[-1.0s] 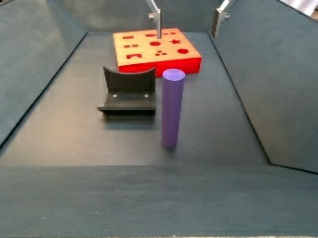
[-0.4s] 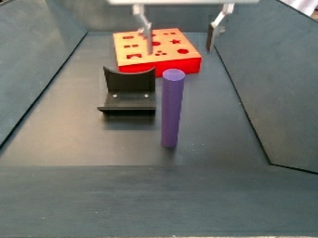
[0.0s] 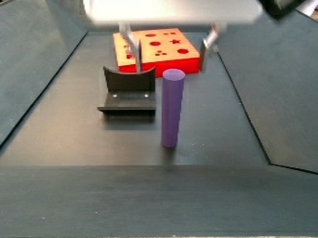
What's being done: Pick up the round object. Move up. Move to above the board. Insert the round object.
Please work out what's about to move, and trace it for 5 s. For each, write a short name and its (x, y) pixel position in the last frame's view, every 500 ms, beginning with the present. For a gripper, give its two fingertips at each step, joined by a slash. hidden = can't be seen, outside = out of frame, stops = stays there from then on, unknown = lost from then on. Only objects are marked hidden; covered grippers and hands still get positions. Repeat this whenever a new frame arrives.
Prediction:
purple cylinder: (172, 108) (172, 108) (172, 108) (173, 108) (171, 105) (175, 92) (175, 76) (167, 51) (163, 23) (173, 7) (175, 5)
gripper: (145, 73)/(199, 73) (147, 94)/(200, 94) (145, 93)/(196, 93) (161, 93)/(184, 93) (160, 90)/(182, 91) (164, 82)/(188, 83) (163, 59)/(189, 61) (153, 22)/(185, 25) outside outside outside

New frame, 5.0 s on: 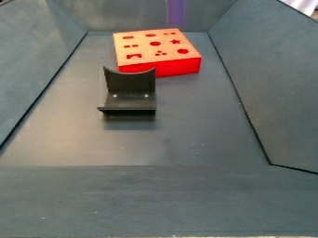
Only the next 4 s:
purple cylinder: (175, 5) (177, 1) hidden hidden (165, 5) (154, 11) (153, 17) (155, 21) (158, 25)
gripper: outside outside outside outside outside outside outside (147, 0)/(160, 2) (151, 15)/(163, 16)

